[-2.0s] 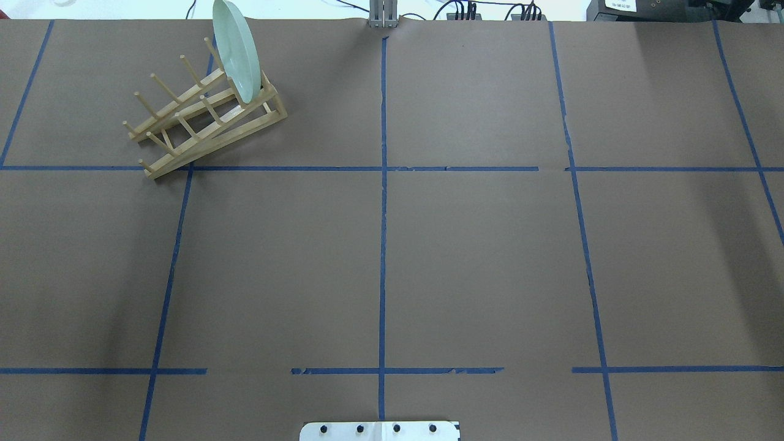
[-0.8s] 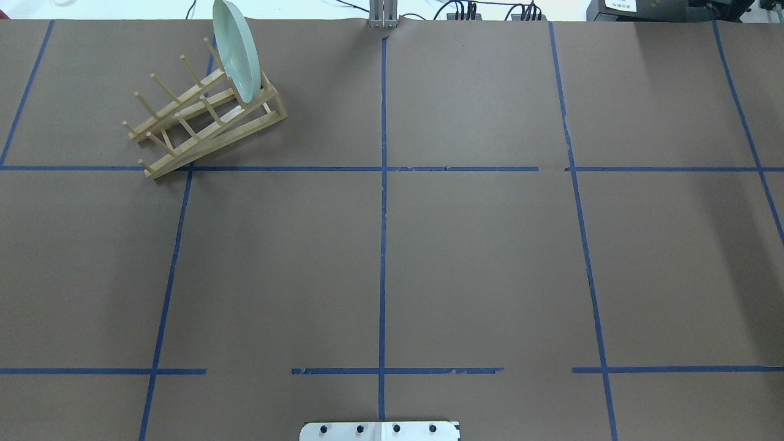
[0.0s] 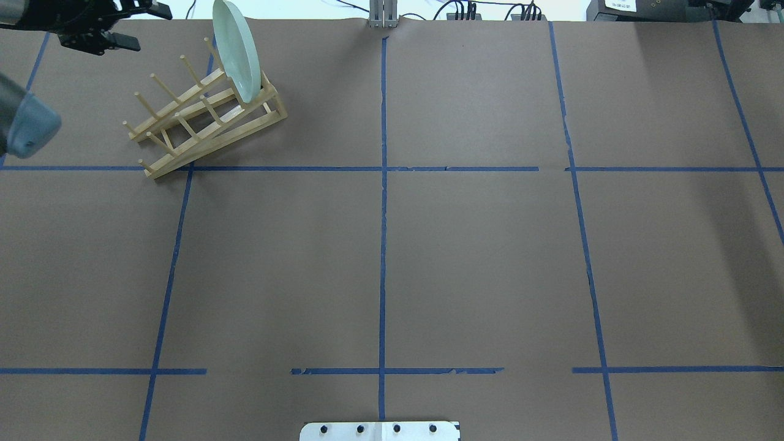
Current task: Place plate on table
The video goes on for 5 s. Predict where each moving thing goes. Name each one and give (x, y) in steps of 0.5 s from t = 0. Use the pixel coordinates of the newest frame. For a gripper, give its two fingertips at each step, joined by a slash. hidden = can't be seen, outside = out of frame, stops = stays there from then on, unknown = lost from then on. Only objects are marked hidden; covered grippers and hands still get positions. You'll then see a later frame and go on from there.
pale green plate: (236, 49) (236, 49) (236, 49) (236, 49) (236, 49) (236, 49) (236, 53) (220, 35) (198, 8) (187, 10) (210, 86)
robot's left gripper: (139, 45)/(170, 16) (193, 37)/(220, 6) (215, 45)/(239, 16) (232, 48)/(252, 25) (240, 44)/(250, 32) (246, 38)/(247, 36) (244, 29)/(245, 28) outside outside outside (234, 29)/(235, 28)

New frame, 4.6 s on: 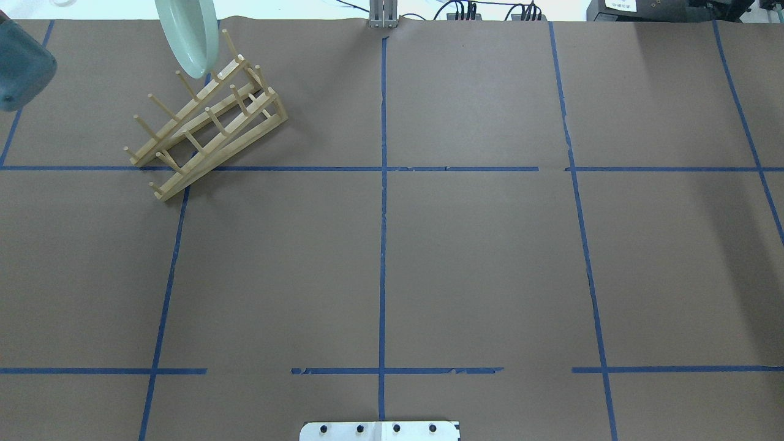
pale green plate: (185, 12) (220, 114) (252, 209) (264, 232) (277, 245) (279, 250) stops
robot's left gripper: outside (257, 72)/(259, 71) (297, 192)/(298, 192) (312, 248)/(314, 248) (314, 262)/(326, 267) (313, 244)/(359, 261) (226, 134)/(281, 140) (18, 57)/(74, 72) outside outside outside

